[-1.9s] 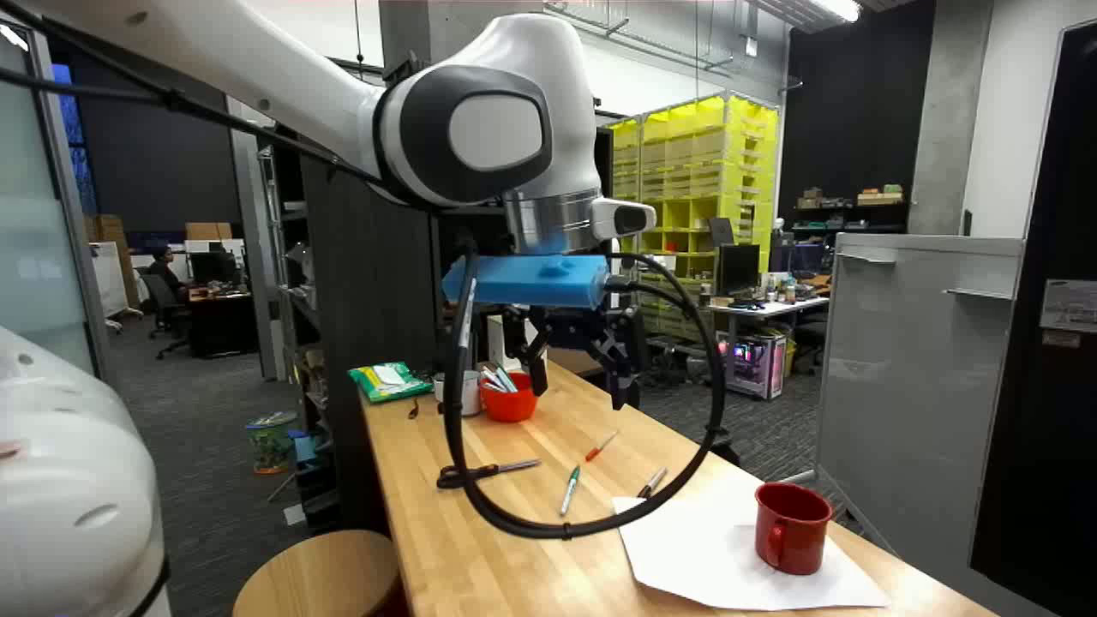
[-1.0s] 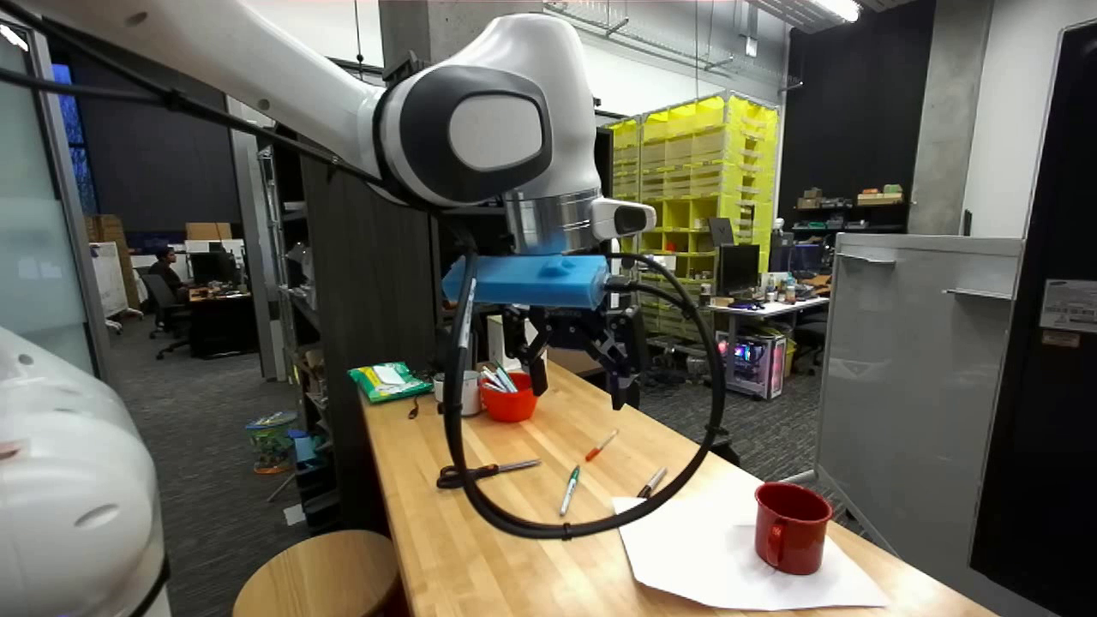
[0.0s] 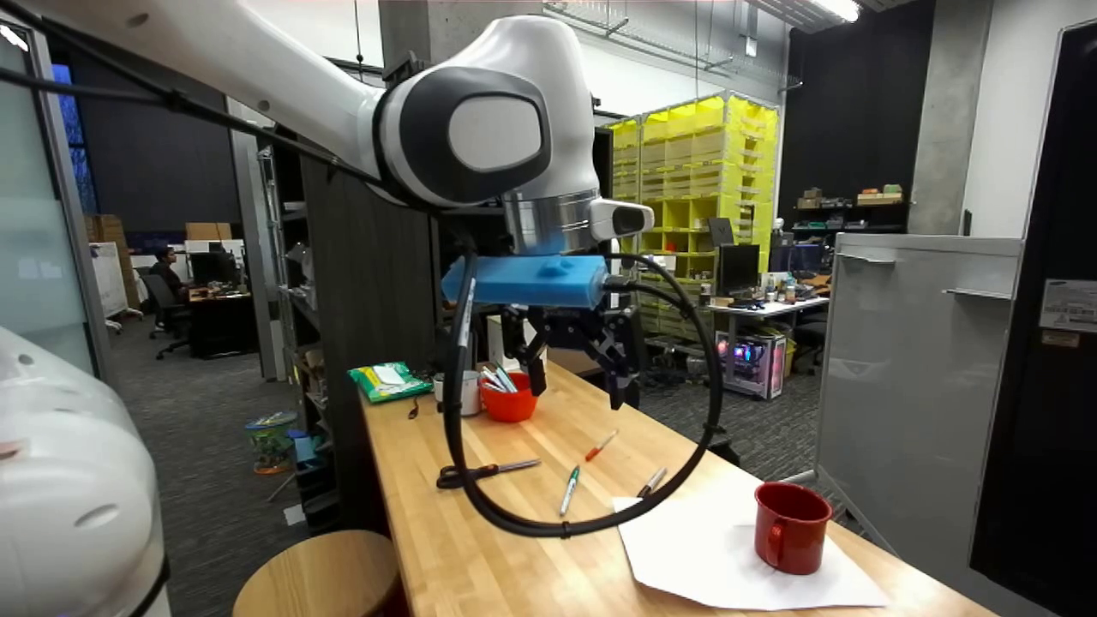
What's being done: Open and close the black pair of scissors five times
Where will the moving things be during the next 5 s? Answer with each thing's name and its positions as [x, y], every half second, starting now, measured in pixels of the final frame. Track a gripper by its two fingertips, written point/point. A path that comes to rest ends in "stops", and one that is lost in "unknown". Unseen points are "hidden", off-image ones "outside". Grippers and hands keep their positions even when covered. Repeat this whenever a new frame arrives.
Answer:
gripper: [618, 409]/[545, 397] [580, 416]/[517, 405] [545, 424]/[492, 411] [545, 426]/[492, 412] [515, 427]/[468, 413] [494, 431]/[457, 416] [488, 429]/[454, 415] [488, 431]/[454, 416] [475, 438]/[449, 423] stops

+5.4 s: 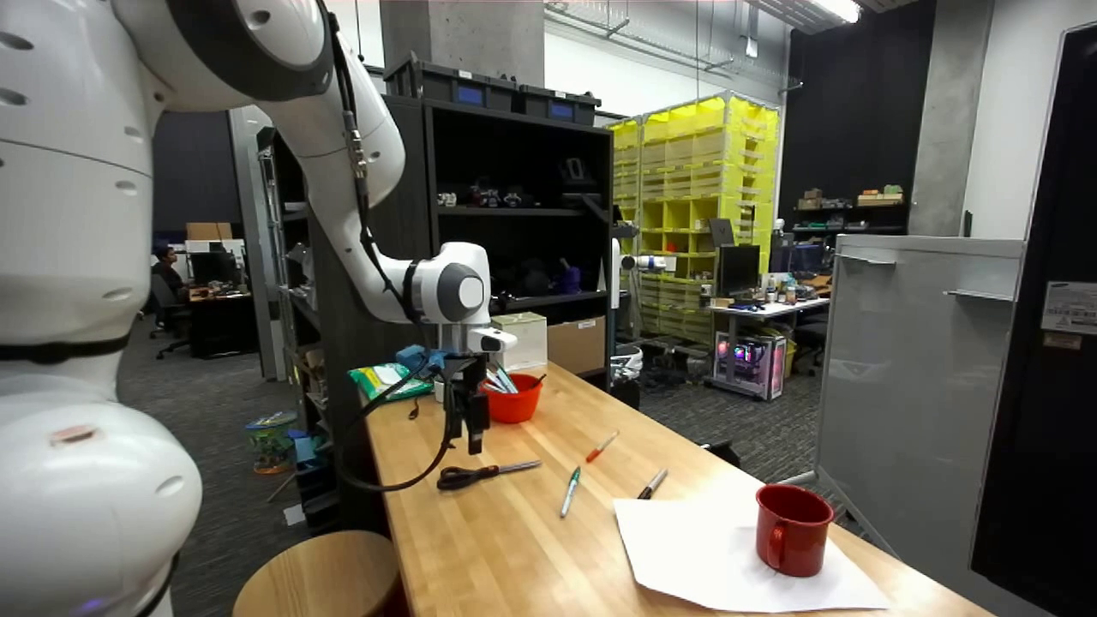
gripper: [476, 453]/[458, 438] [475, 459]/[462, 448] [466, 465]/[455, 456] [465, 474]/[454, 465] [466, 475]/[456, 467] [466, 475]/[457, 467] [465, 474]/[456, 467] [455, 471]/[447, 464] stops

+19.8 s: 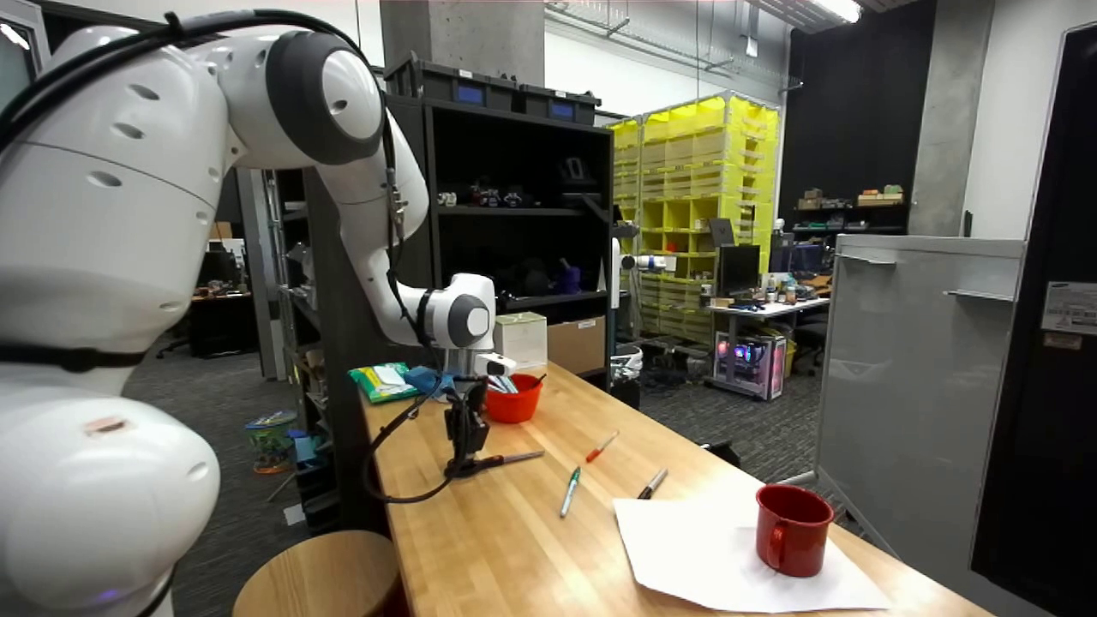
gripper: [468, 471]/[462, 466] [468, 470]/[462, 466] [468, 471]/[461, 466] [467, 470]/[460, 466] [465, 469]/[456, 464] [466, 462]/[458, 457] [473, 449]/[463, 444] [491, 433]/[468, 425] [510, 415]/[484, 402] [525, 383]/[495, 372] [544, 366]/[514, 358]

